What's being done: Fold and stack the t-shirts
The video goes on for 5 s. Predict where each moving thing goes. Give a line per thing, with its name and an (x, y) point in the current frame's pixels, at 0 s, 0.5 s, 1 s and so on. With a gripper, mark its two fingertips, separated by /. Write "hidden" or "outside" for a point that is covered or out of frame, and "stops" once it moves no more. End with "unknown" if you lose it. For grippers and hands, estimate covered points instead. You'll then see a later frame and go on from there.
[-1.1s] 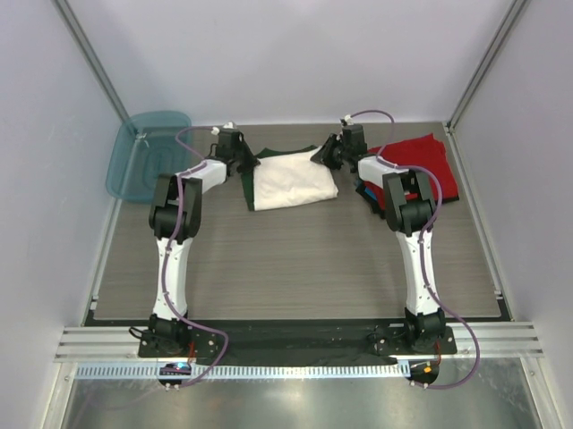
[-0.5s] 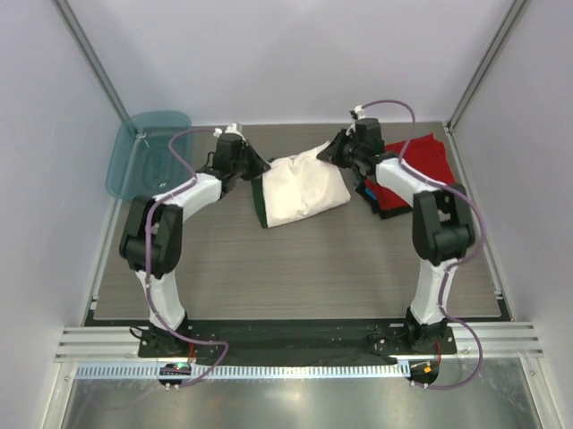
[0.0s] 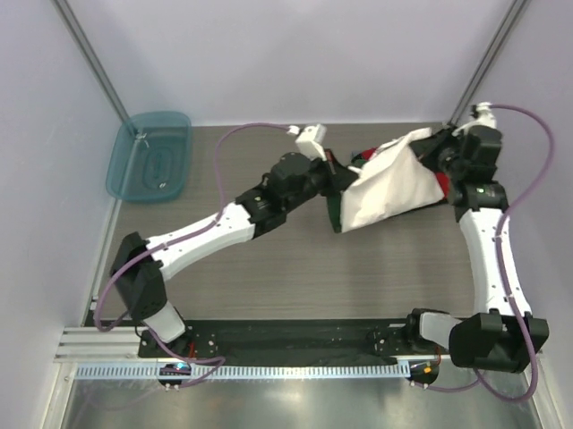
white and green t-shirt: (385, 186) (431, 185) (431, 178) (432, 175) (431, 174) (426, 170) (421, 165) (444, 161) (442, 167) (429, 177) (418, 170)
robot's left gripper: (356, 173)/(356, 173) (409, 175)/(409, 175) (411, 161)/(411, 161) (410, 159)/(410, 159) (422, 162)/(422, 162) (414, 147)/(414, 147) (396, 148)/(397, 148) (418, 151)/(419, 151) (421, 153)/(422, 153) (410, 157)/(410, 157) (387, 144)/(387, 144)
robot's right gripper: (414, 145)/(415, 145) (459, 153)/(459, 153) (458, 143)/(459, 143) (455, 139)/(455, 140) (456, 140)/(456, 141) (457, 138)/(457, 138) (447, 140)/(447, 141) (469, 123)/(469, 124) (465, 134)/(466, 135) (454, 146)/(454, 146) (437, 140)/(438, 141)

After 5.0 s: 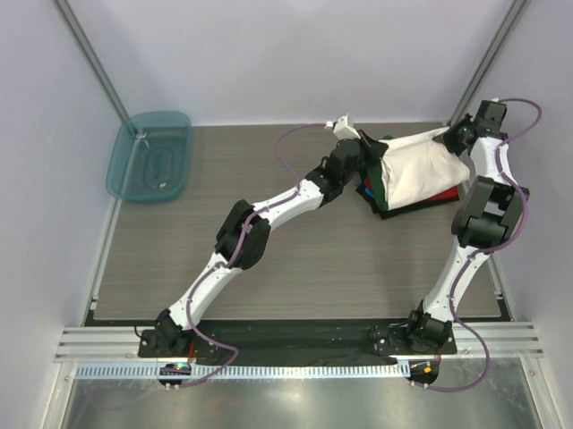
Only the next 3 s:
robot's left gripper: (385, 145)/(385, 144) (354, 143)/(373, 136) (372, 122)/(389, 118) (380, 165)/(391, 162) (377, 158)/(389, 155) (322, 129)/(346, 125) (235, 218)/(264, 215)
robot's right gripper: (436, 141)/(438, 142) (445, 134)/(460, 151) (464, 115)/(466, 117) (440, 141)/(440, 141) (451, 148)/(451, 149) (420, 128)/(425, 131) (343, 211)/(366, 214)

